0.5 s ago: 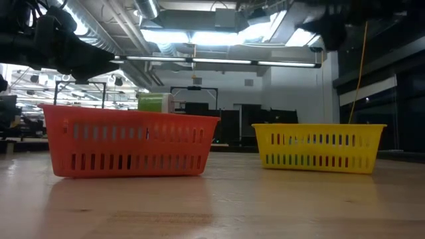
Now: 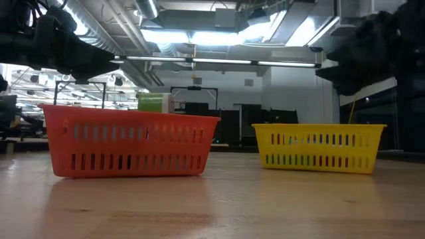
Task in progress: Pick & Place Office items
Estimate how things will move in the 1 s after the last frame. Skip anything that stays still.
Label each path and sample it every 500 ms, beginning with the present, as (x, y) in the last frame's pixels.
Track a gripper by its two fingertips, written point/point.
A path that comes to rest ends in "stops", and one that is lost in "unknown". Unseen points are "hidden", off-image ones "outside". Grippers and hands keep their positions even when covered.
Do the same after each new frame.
robot's right gripper: (324, 49)/(314, 65) (344, 44)/(331, 58) (348, 38)/(334, 52)

